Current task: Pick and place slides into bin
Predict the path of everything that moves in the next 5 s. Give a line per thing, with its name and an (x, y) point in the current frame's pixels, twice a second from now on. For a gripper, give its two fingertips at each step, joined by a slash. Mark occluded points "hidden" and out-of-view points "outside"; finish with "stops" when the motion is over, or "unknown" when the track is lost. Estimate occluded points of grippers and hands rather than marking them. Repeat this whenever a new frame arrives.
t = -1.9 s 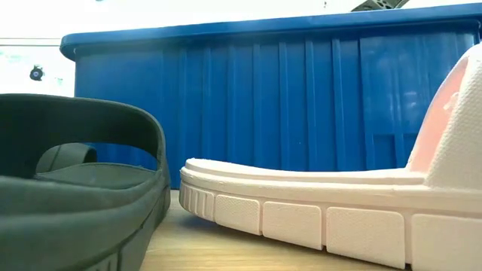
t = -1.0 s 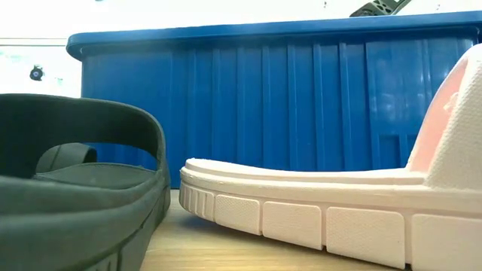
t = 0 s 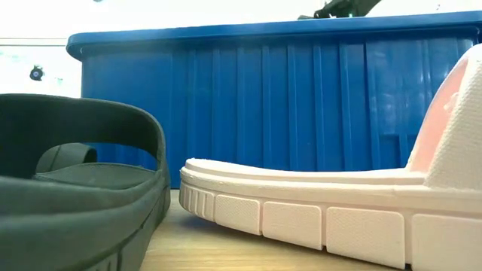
right gripper: (316, 98)/(335, 98) (320, 117)/(339, 117) (328, 120)/(346, 120) (328, 79)/(346, 79) outside outside outside outside outside (403, 71)/(443, 71) (410, 86)/(447, 88)

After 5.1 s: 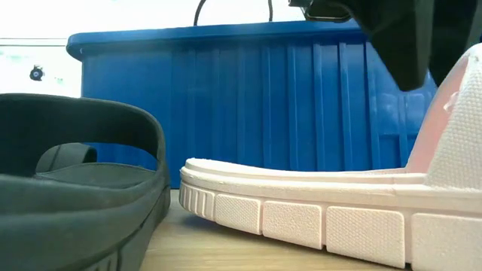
pink slide sandal: (378, 187) (389, 188) (399, 189) (392, 159) (373, 109) (388, 61) (344, 24) hidden hidden (316, 8) (318, 14)
right gripper: (411, 89)/(448, 92) (428, 112)/(458, 112) (445, 135)/(468, 132) outside outside outside outside outside outside outside outside

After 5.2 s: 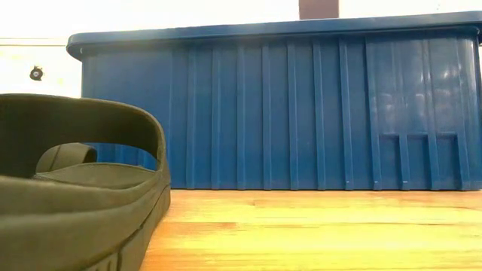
right gripper: outside outside (325, 79)/(334, 79) (328, 108)/(338, 108) (327, 112)/(340, 112) (323, 110)/(343, 110) (323, 111)/(346, 111) (322, 98)/(345, 98) (325, 76)/(348, 76) (326, 43)/(343, 43) (331, 17)/(340, 17)

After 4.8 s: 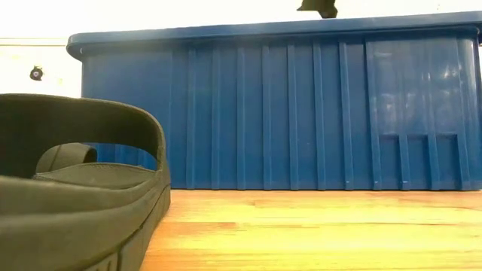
black slide sandal: (77, 184) (77, 184) (77, 184) (77, 184) (77, 184) (77, 184) (106, 188) (154, 156) (164, 136) (172, 191) (172, 191)
black slide sandal: (59, 169) (59, 169) (59, 169) (59, 169) (59, 169) (59, 169) (45, 162) (26, 152) hidden (38, 9) hidden
left gripper: outside outside (32, 21)/(46, 20) (2, 56)/(16, 47) (8, 108)/(37, 95) (20, 135)/(42, 126) (22, 132)/(31, 128) (0, 124)/(8, 120) outside outside outside
right gripper: (324, 17)/(333, 17) (343, 17)/(349, 17) (304, 23)/(320, 24) (303, 26)/(325, 27) (303, 26)/(325, 27) (303, 26)/(325, 27) (303, 26)/(325, 27) (303, 26)/(325, 27) (302, 22)/(327, 23) (300, 15)/(330, 17) outside

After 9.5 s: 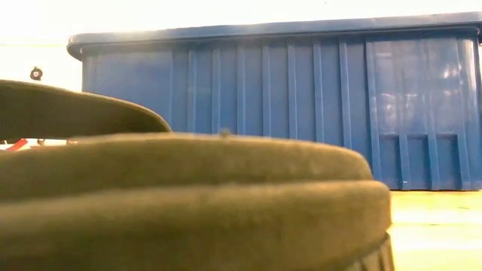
right gripper: outside outside (255, 8)/(265, 11) (255, 48)/(265, 49) (251, 88)/(262, 88) (244, 107)/(258, 107) (241, 109)/(262, 109) (242, 102)/(268, 102) (243, 75)/(269, 76) (235, 29)/(260, 32) outside

